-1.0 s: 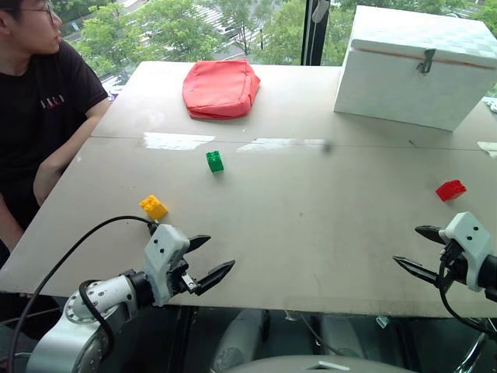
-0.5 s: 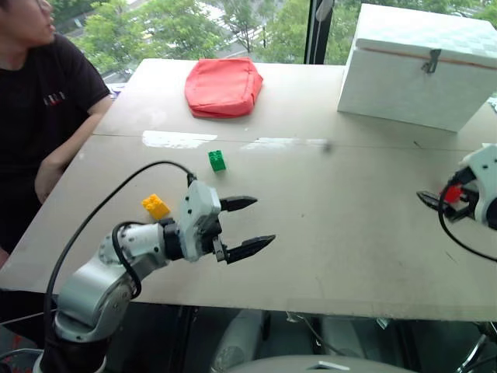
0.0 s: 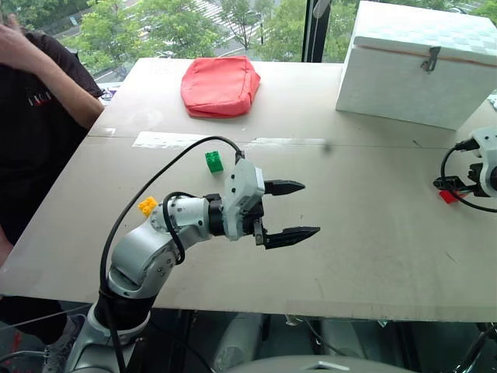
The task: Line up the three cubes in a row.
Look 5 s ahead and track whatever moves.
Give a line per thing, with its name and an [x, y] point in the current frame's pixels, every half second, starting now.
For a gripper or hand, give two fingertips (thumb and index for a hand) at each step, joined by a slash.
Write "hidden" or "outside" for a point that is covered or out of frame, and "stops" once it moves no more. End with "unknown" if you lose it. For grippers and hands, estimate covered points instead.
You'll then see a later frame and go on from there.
red cube: [450, 191] [417, 191] [375, 191] [339, 190] [336, 197] [340, 193] stops
green cube: [214, 162] [214, 162] [214, 162] [214, 162] [214, 162] [214, 162] [214, 162] [214, 162] [233, 168] [280, 183] [292, 189]
left gripper: [305, 186]/[321, 228] [291, 194]/[308, 236] [274, 204]/[292, 244] [259, 211]/[280, 250] [256, 209]/[277, 247] [200, 183]/[229, 200] [177, 159]/[212, 159] [196, 158]/[224, 157] [227, 163]/[242, 166] [285, 176]/[291, 193] [290, 173]/[296, 192]
right gripper: [454, 178]/[433, 184] [420, 180]/[404, 190] [376, 181]/[367, 196] [339, 181]/[335, 201] [331, 178]/[332, 210] [323, 166]/[323, 202] [342, 165]/[326, 202] [362, 165]/[343, 201] [375, 178]/[355, 213] [395, 206]/[376, 241] [399, 209]/[378, 245]
person's hand: [12, 15]/[0, 23] [15, 23]/[1, 18] [8, 29]/[2, 17] [2, 34]/[2, 17] [1, 33]/[1, 16] [3, 30]/[8, 15] [6, 28]/[12, 13] [6, 28]/[12, 13] [4, 28]/[11, 13] [3, 27]/[9, 12] [2, 28]/[7, 12]

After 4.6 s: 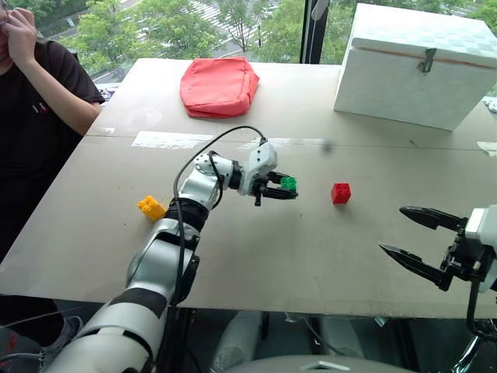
green cube: [288, 185] [293, 190] [297, 194] [301, 198] stops
yellow cube: [152, 207] [152, 207] [152, 207] [152, 207] [152, 207] [152, 207] [152, 207] [180, 193] [228, 189] [253, 194] [260, 197]
left gripper: [293, 178]/[298, 194] [289, 172]/[295, 191] [286, 165]/[293, 189] [259, 164]/[271, 188] [157, 185]/[189, 194] [125, 207]/[163, 200] [141, 203]/[170, 196] [173, 198]/[190, 198] [223, 190]/[233, 199] [250, 190]/[254, 204] [257, 191]/[260, 207]
right gripper: [399, 209]/[378, 244] [399, 209]/[378, 245] [399, 209]/[377, 246] [389, 205]/[369, 242] [344, 189]/[334, 227] [332, 193]/[326, 232] [337, 192]/[332, 232] [342, 195]/[336, 235] [351, 208]/[339, 247] [358, 214]/[341, 252] [362, 213]/[342, 249]

